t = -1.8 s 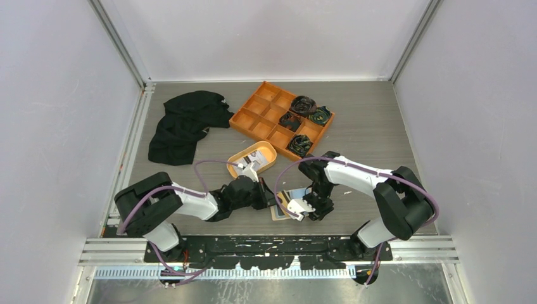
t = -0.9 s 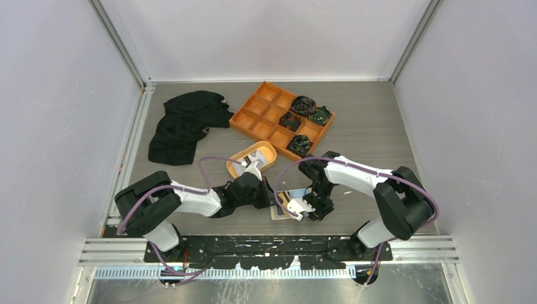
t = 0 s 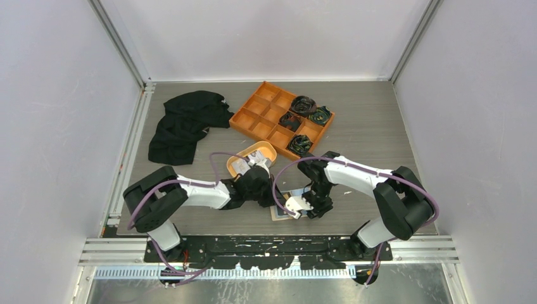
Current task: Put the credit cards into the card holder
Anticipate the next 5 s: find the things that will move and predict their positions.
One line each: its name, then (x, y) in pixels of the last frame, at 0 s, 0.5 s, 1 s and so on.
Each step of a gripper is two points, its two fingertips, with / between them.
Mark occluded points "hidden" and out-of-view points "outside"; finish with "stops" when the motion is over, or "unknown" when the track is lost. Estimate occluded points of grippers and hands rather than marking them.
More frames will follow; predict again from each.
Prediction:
robot's left gripper: (286, 203)/(286, 202) (288, 201)/(289, 201) (289, 200)/(291, 200) (289, 199)/(292, 198) (290, 199)/(293, 198) (289, 197)/(293, 196) (284, 197)/(288, 195) (274, 191)/(277, 191) (258, 187)/(263, 188) (238, 185)/(249, 188) (241, 190)/(252, 190)
robot's right gripper: (319, 217)/(313, 211) (319, 217)/(313, 211) (316, 216)/(310, 209) (289, 215)/(289, 214) (284, 207)/(283, 207) (290, 202)/(290, 201) (297, 200)/(297, 199) (299, 203)/(298, 201) (307, 197)/(306, 193) (305, 193)/(306, 186) (303, 196)/(308, 192)

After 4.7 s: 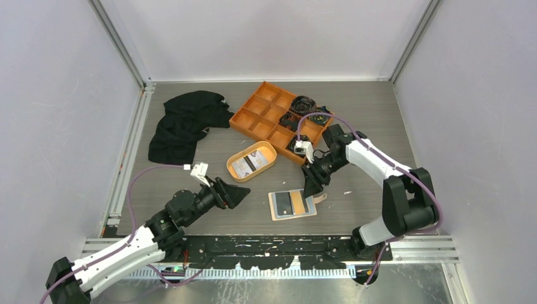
gold credit card with black stripe: (298, 202) (298, 202) (298, 202) (298, 202) (296, 202) (294, 202) (292, 202) (290, 203) (289, 203) stops
robot's left gripper: (238, 187)/(249, 189) (244, 191)/(254, 191) (246, 192)/(256, 191) (249, 197)/(259, 195) (258, 199)/(265, 198) (265, 200)/(269, 199) (276, 199)/(278, 199) (280, 200)/(283, 200) (280, 201)/(283, 200) (280, 201)/(283, 200) (276, 196)/(279, 196)
robot's right gripper: (304, 196)/(306, 191) (302, 194)/(307, 191) (302, 194)/(307, 191) (302, 194)/(307, 192) (298, 193)/(302, 192) (295, 191)/(298, 191) (292, 193)/(295, 193) (288, 192)/(290, 193) (286, 198)/(288, 198) (286, 200)/(288, 200) (291, 193)/(292, 192)

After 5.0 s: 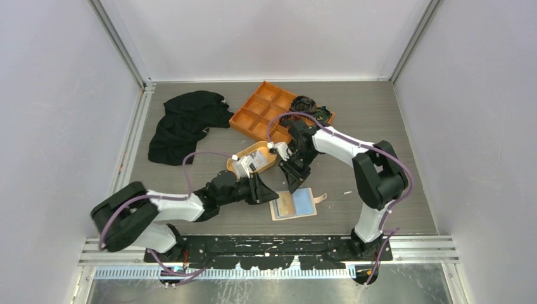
robot's left gripper: (274, 195)/(278, 195) (242, 177)/(256, 180) (226, 178)/(243, 180) (221, 178)/(234, 174) (225, 178)/(236, 174) (230, 178)/(237, 175) stops
robot's right gripper: (291, 192)/(293, 190) (293, 169)/(303, 149) (261, 152)/(273, 142) (244, 161)/(256, 154) (249, 161)/(263, 153) (247, 163)/(262, 156) (242, 161)/(255, 159) (240, 156)/(248, 156) (241, 166)/(247, 165) (245, 167)/(253, 164) (244, 166)/(252, 163)

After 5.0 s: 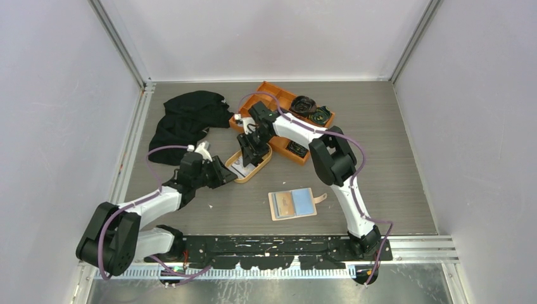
robot's right gripper: (244, 166)/(252, 163) (240, 168)/(247, 167) (243, 165)/(250, 165) (240, 168)/(247, 167) (239, 165)/(245, 165) (239, 163)/(244, 164) (240, 163)/(243, 164) (238, 163)/(241, 164) (239, 163)/(242, 164) (234, 170)/(238, 171) (237, 171)/(244, 171)

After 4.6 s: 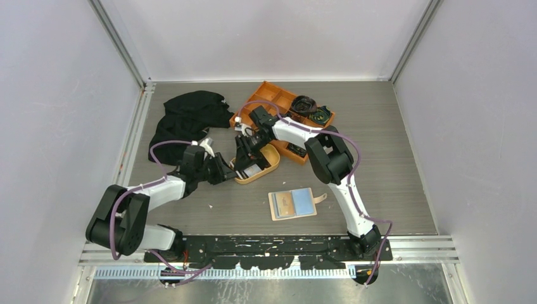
robot's left gripper: (234, 176)/(237, 175) (235, 174)/(239, 172) (237, 172)/(243, 170) (238, 172)/(246, 169) (239, 170)/(246, 167) (239, 170)/(246, 166) (239, 169)/(246, 166) (238, 169)/(245, 165) (235, 164)/(242, 161) (231, 168)/(237, 166) (228, 172)/(235, 170)
robot's right gripper: (235, 171)/(239, 171) (237, 170)/(245, 171) (239, 171)/(247, 172) (244, 168)/(249, 169) (248, 164)/(251, 165) (253, 163)/(256, 163) (247, 165)/(251, 166) (246, 167)/(250, 168) (249, 166)/(253, 167) (250, 165)/(253, 165) (255, 161)/(256, 162)

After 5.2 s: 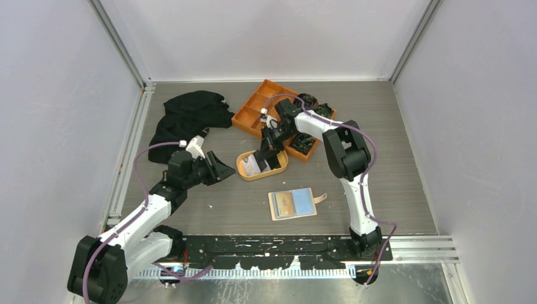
black credit card: (265, 160) (267, 158) (269, 154) (269, 148) (268, 152) (270, 164) (272, 173) (273, 174) (273, 174) (281, 172) (294, 183)
robot's left gripper: (228, 173)/(235, 171) (234, 173)/(241, 169) (251, 166)/(256, 169) (268, 164)/(272, 171) (274, 162)/(274, 163) (269, 173)/(270, 174) (273, 184)/(273, 185) (274, 183)/(274, 183) (265, 173)/(272, 183) (255, 177)/(266, 184) (257, 193)/(269, 194)
robot's right gripper: (259, 160)/(259, 160) (265, 150)/(266, 150) (271, 153)/(271, 153) (271, 146)/(271, 146) (270, 151)/(270, 151) (278, 171)/(277, 155) (275, 174)/(274, 166) (274, 170)/(274, 168) (275, 167)/(275, 167) (282, 165)/(282, 165) (295, 178)/(295, 178)

